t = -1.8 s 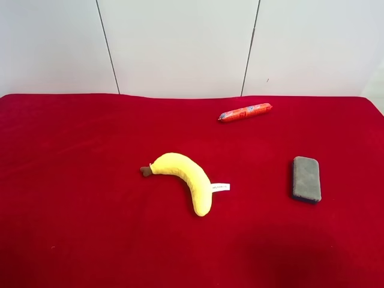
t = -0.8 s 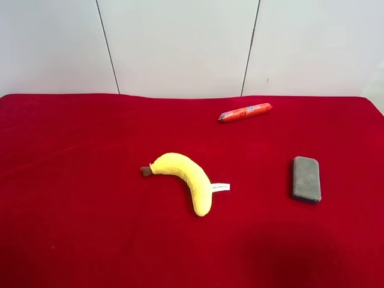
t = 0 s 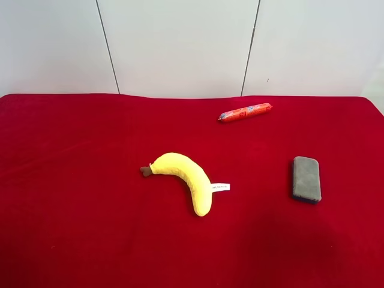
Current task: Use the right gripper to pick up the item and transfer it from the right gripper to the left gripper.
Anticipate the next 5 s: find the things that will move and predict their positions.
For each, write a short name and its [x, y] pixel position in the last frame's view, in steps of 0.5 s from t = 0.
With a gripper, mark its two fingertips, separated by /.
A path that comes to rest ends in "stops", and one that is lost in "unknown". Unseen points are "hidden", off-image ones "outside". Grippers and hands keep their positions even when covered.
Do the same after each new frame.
gray and blue board eraser: [307, 179] [307, 179] [307, 179] [307, 179] [307, 179] [306, 178] [304, 175] [295, 164] [229, 107] [159, 77] [153, 72]
right gripper: outside outside [333, 177]/[375, 184] [307, 182]/[353, 190] [285, 187]/[333, 195] [285, 191]/[330, 198] [289, 189]/[324, 193] [285, 180]/[312, 180] [226, 125]/[246, 115] [167, 106]/[183, 87] [160, 102]/[179, 81]

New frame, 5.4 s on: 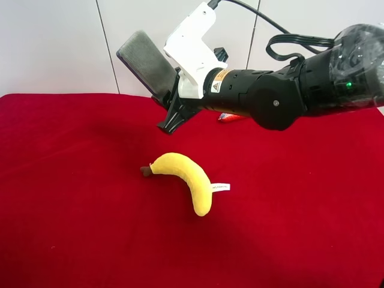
left gripper: outside outside outside outside [104, 22]/[51, 27] [128, 37]/[80, 40] [152, 52]/[108, 53] [177, 68]/[137, 67] [166, 66]/[151, 64] stops

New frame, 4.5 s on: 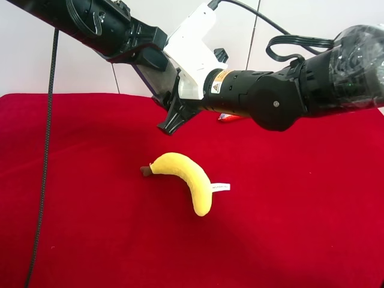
right gripper: [154, 98]/[177, 74] [152, 100]/[180, 71] [150, 101]/[184, 68] [148, 103]/[187, 65] [168, 97]/[200, 67] [219, 95]/[247, 73] outside outside outside outside outside

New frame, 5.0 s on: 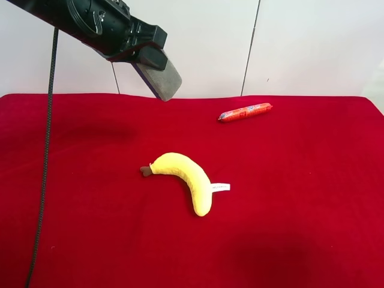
gray and blue board eraser: [155, 68] [155, 68] [155, 66] [144, 77] [110, 127] [99, 148] [95, 150] [92, 150] [89, 150] stops
left gripper: [166, 65]/[153, 63] [166, 65]/[153, 63] [166, 62]/[153, 61] [154, 72]/[142, 71] [119, 124]/[108, 122] [107, 146]/[96, 143] [115, 150]/[87, 141] [121, 143]/[80, 130] [105, 120]/[63, 108] [72, 133]/[23, 121] outside

